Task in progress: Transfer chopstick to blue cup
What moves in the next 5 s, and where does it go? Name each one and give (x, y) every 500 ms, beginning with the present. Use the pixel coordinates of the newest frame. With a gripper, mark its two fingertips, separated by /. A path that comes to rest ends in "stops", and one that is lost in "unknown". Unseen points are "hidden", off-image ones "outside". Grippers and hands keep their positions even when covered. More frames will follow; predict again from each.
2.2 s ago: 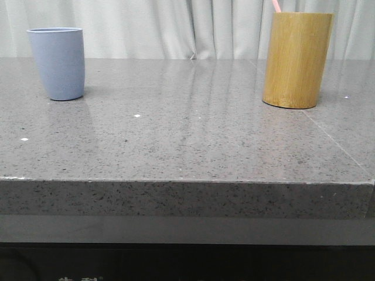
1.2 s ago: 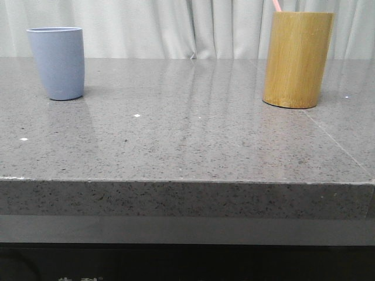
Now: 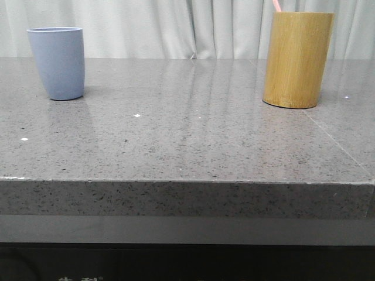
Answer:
blue cup: (59, 63) (59, 63) (59, 63) (59, 63) (59, 62) (65, 58) (100, 44) (185, 56) (185, 62) (185, 67) (185, 67)
black gripper: outside outside outside outside (19, 36)/(45, 33) (37, 43)/(43, 41) (71, 27)/(76, 25) (158, 36)/(164, 35) (157, 34)/(174, 34) (156, 33)/(185, 32) outside

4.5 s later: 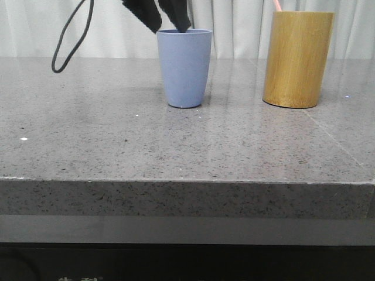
pink chopstick: (282, 21) (282, 21) (282, 21) (282, 21) (282, 21) (281, 17) hidden hidden hidden (186, 16) (180, 22)

